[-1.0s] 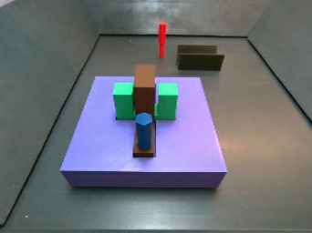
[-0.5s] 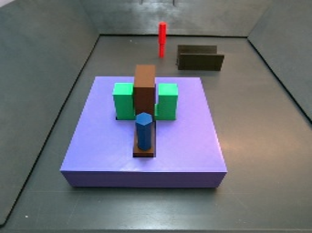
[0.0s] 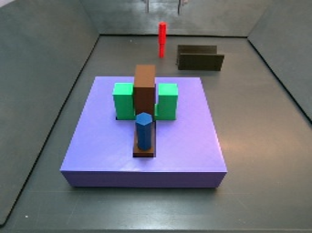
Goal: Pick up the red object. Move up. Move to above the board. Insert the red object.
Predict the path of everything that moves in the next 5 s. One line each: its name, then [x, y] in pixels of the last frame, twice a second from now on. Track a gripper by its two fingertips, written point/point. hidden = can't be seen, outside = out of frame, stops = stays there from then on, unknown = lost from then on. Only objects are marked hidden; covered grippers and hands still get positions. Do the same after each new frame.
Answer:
red peg: [162, 39] [162, 39] [160, 40] [160, 38] [161, 38] [162, 37] [163, 17] [164, 0] hidden hidden hidden
gripper: [178, 14]/[148, 12] [176, 30]/[148, 29] [169, 38]/[152, 37] [167, 37]/[154, 36] [167, 36]/[155, 35] [169, 35]/[156, 34] [170, 18]/[157, 17] outside outside outside outside

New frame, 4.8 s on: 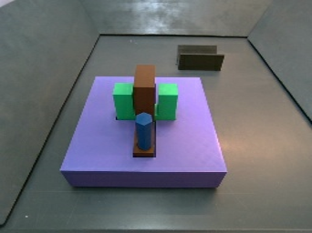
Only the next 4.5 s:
red peg: hidden hidden [153, 7] [152, 29] [151, 46] [148, 55] [147, 62] [147, 66] [146, 71] [148, 78]
gripper: outside outside outside [166, 24]/[143, 25] [161, 44]/[139, 45] [158, 52]/[138, 52] [157, 56]/[137, 56] [156, 57]/[137, 57] [155, 65]/[136, 65] [157, 75]/[138, 75]

